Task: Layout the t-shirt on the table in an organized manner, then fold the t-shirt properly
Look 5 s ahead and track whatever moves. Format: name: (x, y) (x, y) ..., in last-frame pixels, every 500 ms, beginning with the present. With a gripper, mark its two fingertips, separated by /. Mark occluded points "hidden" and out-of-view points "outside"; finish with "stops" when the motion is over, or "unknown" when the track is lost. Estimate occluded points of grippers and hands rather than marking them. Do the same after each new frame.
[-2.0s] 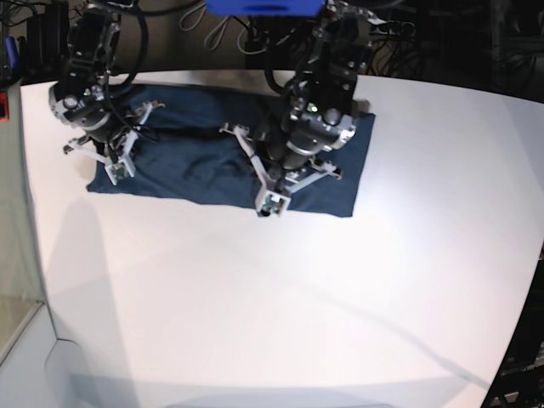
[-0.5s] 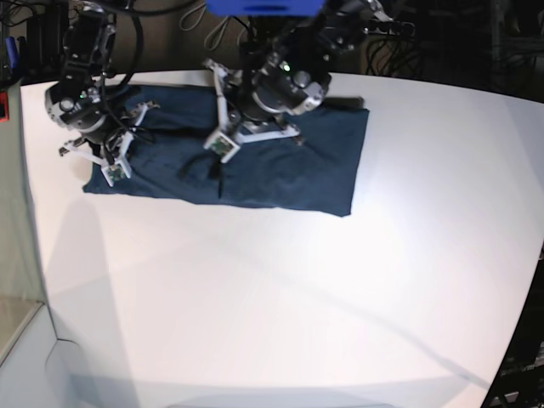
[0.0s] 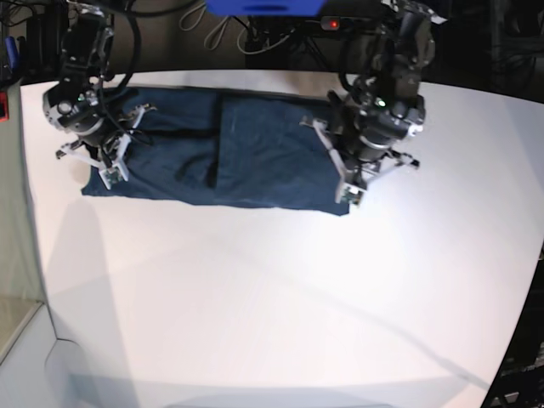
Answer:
dark blue t-shirt: (224, 149) (225, 150) (225, 153) (230, 159) (225, 162) (238, 160) (280, 152) (317, 145) (320, 144) (324, 142) (327, 141)
robot's left gripper: (346, 164)/(346, 164) (359, 166)/(359, 166) (359, 161)/(359, 161) (359, 158)/(359, 158) (359, 154)/(359, 154) (370, 151)/(370, 151) (403, 148)/(403, 148) (399, 149)/(399, 149) (407, 108)/(407, 108) (397, 136)/(397, 136) (393, 147)/(393, 147)
robot's right gripper: (126, 153)/(122, 155) (105, 158)/(69, 171) (118, 149)/(84, 156) (120, 161)/(106, 163) (91, 171)/(88, 172) (168, 170)/(165, 172) (268, 168)/(266, 171) (307, 151)/(305, 154) (306, 155)/(304, 159) (317, 146)/(314, 150) (370, 143)/(369, 147)

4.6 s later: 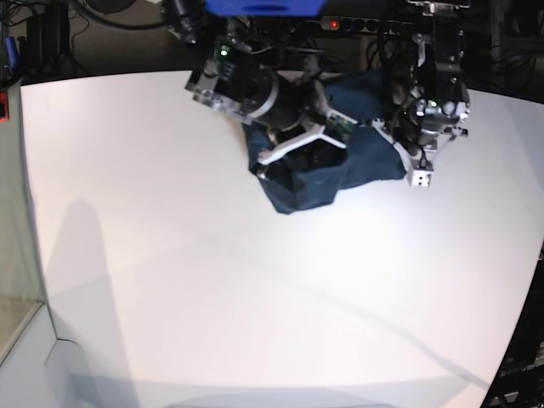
dark blue t-shirt: (325, 141) (328, 141) (331, 141) (333, 140) (333, 139) (348, 130) (383, 110) (383, 110) (341, 137) (309, 156) (309, 156)
robot's left gripper: (394, 141)/(394, 141) (394, 148)/(394, 148) (399, 144)/(399, 144) (419, 147)/(419, 147) (444, 123)/(444, 123) (443, 124)/(443, 124) (445, 121)/(445, 121) (445, 121)/(445, 121) (437, 131)/(436, 131) (417, 150)/(416, 150) (420, 147)/(420, 147)
robot's right gripper: (334, 136)/(332, 140) (370, 145)/(368, 149) (383, 131)/(382, 135) (387, 116)/(375, 156) (312, 176)/(293, 202) (296, 155)/(292, 161) (358, 114)/(355, 121) (345, 118)/(343, 124) (263, 203)/(260, 208) (261, 222)/(258, 228) (327, 137)/(325, 143)

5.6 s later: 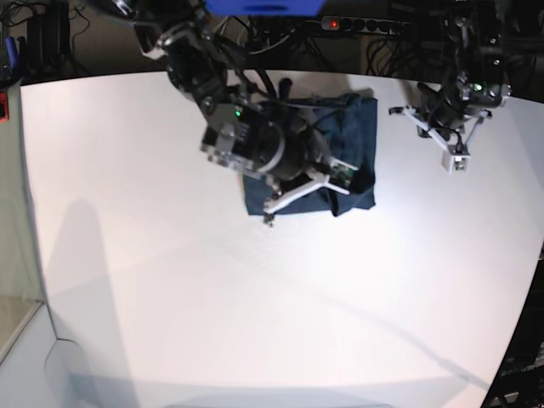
robot's left gripper: (420, 134)/(420, 134) (418, 137)/(418, 137) (396, 155)/(396, 155) (395, 147)/(394, 147) (404, 145)/(404, 145) (404, 145)/(404, 145) (405, 143)/(404, 143) (420, 133)/(420, 133) (421, 135)/(421, 135) (425, 132)/(424, 132) (412, 148)/(412, 148)
robot's right gripper: (330, 175)/(327, 182) (326, 187)/(324, 193) (348, 183)/(346, 189) (348, 216)/(345, 223) (347, 183)/(344, 189) (350, 189)/(347, 195) (413, 212)/(410, 218) (351, 189)/(348, 195) (348, 171)/(345, 177) (395, 164)/(393, 170) (247, 189)/(242, 194)

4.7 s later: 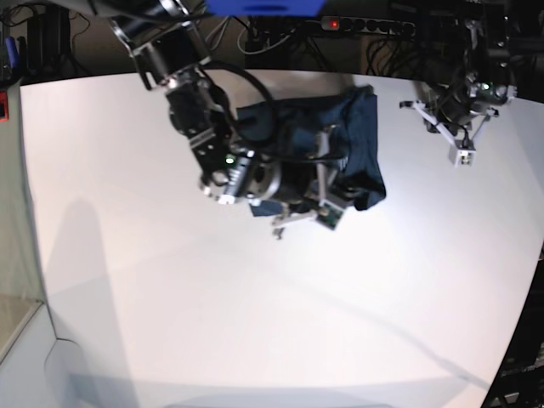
dark blue t-shirt: (312, 155) (312, 155) (312, 155) (317, 152) (322, 149) (327, 147) (329, 145) stops
robot's left gripper: (429, 128)/(429, 128) (384, 172)/(383, 172) (324, 182)/(324, 182) (326, 169)/(326, 169) (340, 161)/(340, 161) (373, 149)/(373, 149) (426, 130)/(426, 130) (439, 132)/(411, 127) (414, 118)/(386, 120) (409, 119)/(383, 122) (400, 134)/(377, 139)
robot's right gripper: (355, 191)/(352, 197) (220, 161)/(216, 165) (224, 161)/(219, 166) (261, 148)/(256, 152) (271, 144)/(266, 147) (262, 148)/(258, 151) stops

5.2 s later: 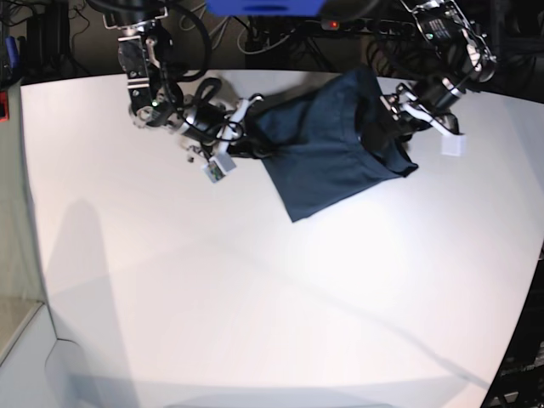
dark blue t-shirt: (332, 144) (326, 147) (320, 151) (306, 158) (280, 170) (250, 184) (223, 197) (224, 197) (229, 201) stops
robot's left gripper: (388, 135)/(364, 141) (366, 145)/(350, 150) (349, 151)/(345, 151) (352, 165)/(347, 165) (326, 197)/(322, 193) (254, 218)/(253, 211) (214, 216)/(214, 210) (212, 238)/(212, 201) (219, 269)/(220, 230) (201, 323)/(194, 281) (406, 276)/(406, 275)
robot's right gripper: (265, 149)/(261, 152) (266, 149)/(262, 152) (259, 150)/(255, 153) (234, 155)/(230, 159) (158, 175)/(152, 177) (98, 164)/(93, 165) (80, 158)/(74, 159) (80, 158)/(75, 159) (82, 157)/(77, 157) (83, 158)/(78, 159) (124, 168)/(118, 170)

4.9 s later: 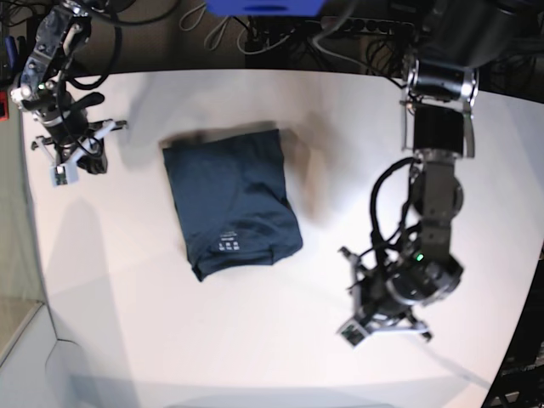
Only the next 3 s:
dark blue t-shirt: (230, 201) (231, 201) (236, 201) (241, 202) stops
robot's left gripper: (358, 315)/(353, 310) (472, 177)/(471, 176) (500, 142)/(499, 142) (500, 144)/(499, 144) (479, 82)/(479, 82) outside outside
robot's right gripper: (104, 171)/(99, 172) (175, 166)/(170, 168) (183, 165)/(178, 167) (199, 155)/(194, 157) (128, 123)/(123, 125) (108, 31)/(107, 31) outside

